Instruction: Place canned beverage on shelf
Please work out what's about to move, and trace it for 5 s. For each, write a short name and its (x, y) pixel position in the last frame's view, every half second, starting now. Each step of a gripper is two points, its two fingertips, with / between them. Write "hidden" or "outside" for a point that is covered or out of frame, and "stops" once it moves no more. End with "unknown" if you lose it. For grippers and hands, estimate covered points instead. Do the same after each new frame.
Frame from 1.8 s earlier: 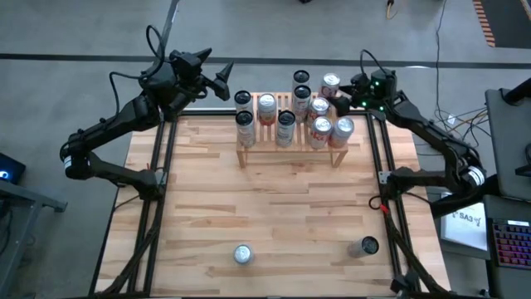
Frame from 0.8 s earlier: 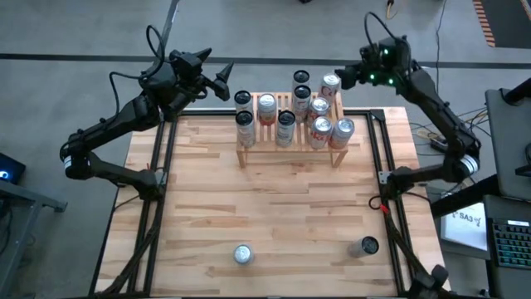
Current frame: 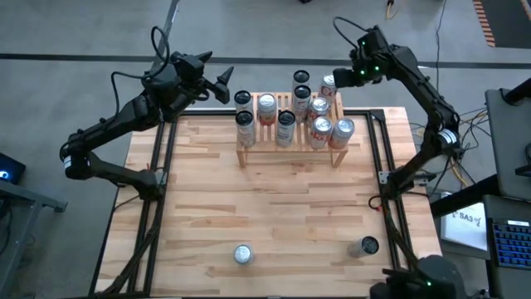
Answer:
silver Diet Coke can: (328, 89) (325, 90) (319, 92) (315, 94) stops
robot's right gripper: (342, 83)/(342, 83) (336, 81)/(336, 81) (328, 85)/(328, 85) (324, 88)/(324, 88) (327, 92)/(327, 92) (329, 82)/(329, 82) (327, 85)/(327, 85) (329, 88)/(329, 88) (322, 73)/(322, 73) (317, 81)/(317, 81) (320, 81)/(320, 81)

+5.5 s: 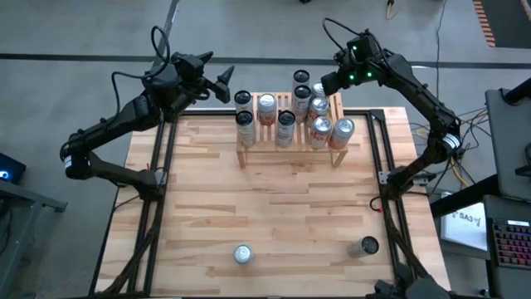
robot's right gripper: (323, 83)/(323, 83) (326, 85)/(326, 85) (334, 91)/(334, 91) (332, 96)/(332, 96) (330, 95)/(330, 95) (327, 95)/(327, 95) (325, 95)/(325, 95) (320, 76)/(320, 76) (316, 80)/(316, 79) (319, 80)/(319, 80) (323, 77)/(323, 77)

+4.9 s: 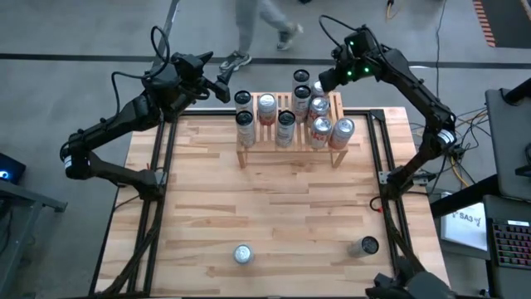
robot's left gripper: (214, 54)/(233, 66) (214, 54)/(233, 67) (214, 54)/(233, 67) (214, 55)/(233, 67) (214, 55)/(234, 67) (214, 55)/(234, 67) (214, 55)/(234, 67) (214, 55)/(234, 67) (215, 55)/(234, 67) (222, 77)/(238, 87) (229, 125)/(240, 141)
robot's right gripper: (322, 80)/(322, 80) (330, 82)/(330, 82) (331, 90)/(331, 90) (329, 82)/(329, 82) (322, 78)/(322, 78) (318, 80)/(318, 80) (321, 83)/(321, 83) (329, 80)/(329, 80) (332, 75)/(332, 75) (313, 51)/(313, 51) (307, 80)/(307, 80)

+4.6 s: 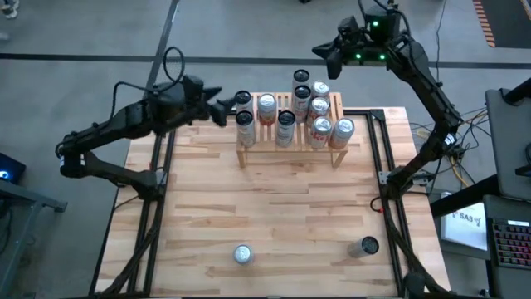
tall silver can with black lid: (363, 248) (363, 248) (363, 248) (363, 248) (363, 248) (363, 248) (363, 248) hidden hidden hidden (324, 218)
robot's left gripper: (222, 88)/(238, 98) (229, 135)/(239, 152) (228, 150)/(235, 171) (229, 149)/(236, 171) (229, 149)/(236, 171) (229, 149)/(236, 172) (229, 149)/(237, 172) (234, 151)/(241, 174) (233, 149)/(241, 171) (233, 149)/(241, 171) (237, 158)/(242, 182)
robot's right gripper: (313, 51)/(313, 51) (304, 102)/(304, 102) (318, 198)/(318, 198) (349, 234)/(349, 234) (370, 242)/(370, 242) (379, 239)/(380, 239) (370, 249)/(388, 242) (363, 253)/(384, 243) (360, 250)/(380, 240) (361, 247)/(373, 240) (340, 232)/(351, 225)

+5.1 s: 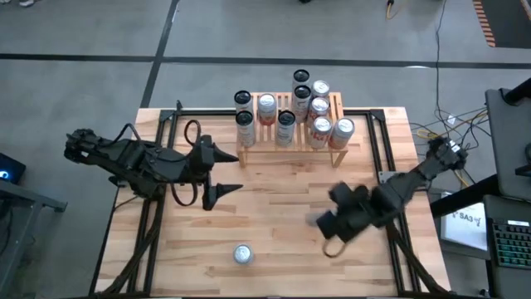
tall silver can with black lid: (324, 218) (270, 198) (248, 189) (249, 182) (250, 175) (231, 140) (215, 117) (226, 130) (232, 140) (238, 141) (253, 161)
robot's left gripper: (239, 160)/(242, 184) (246, 182)/(243, 208) (240, 182)/(240, 206) (245, 179)/(247, 202) (243, 174)/(246, 189) (222, 129)/(232, 142) (215, 120)/(231, 128) (220, 127)/(235, 135) (227, 136)/(242, 147) (231, 140)/(248, 157) (237, 152)/(244, 177)
robot's right gripper: (327, 222)/(338, 214) (270, 203)/(273, 188) (255, 195)/(255, 178) (252, 194)/(251, 177) (253, 192)/(251, 175) (254, 161)/(264, 133) (238, 146)/(253, 121) (233, 140)/(248, 116) (221, 150)/(233, 125) (225, 144)/(232, 128) (252, 159)/(253, 140)

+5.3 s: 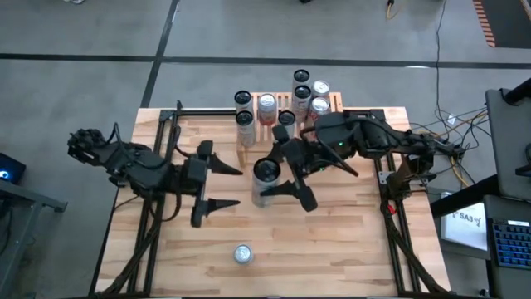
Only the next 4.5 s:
tall silver can with black lid: (265, 182) (258, 187) (254, 177) (251, 163) (247, 149) (250, 147) (270, 139) (283, 140) (293, 143) (304, 147)
robot's left gripper: (243, 173)/(241, 199) (252, 181)/(250, 207) (262, 182)/(257, 205) (260, 171)/(258, 190) (246, 138)/(253, 156) (253, 141)/(259, 159) (248, 134)/(257, 160) (225, 120)/(235, 146) (217, 117)/(226, 143) (215, 118)/(225, 143)
robot's right gripper: (263, 193)/(256, 174) (254, 198)/(247, 178) (253, 196)/(244, 175) (250, 191)/(242, 167) (251, 158)/(254, 126) (249, 151)/(253, 125) (262, 141)/(265, 121) (300, 139)/(304, 122) (307, 142)/(310, 125) (296, 150)/(299, 133)

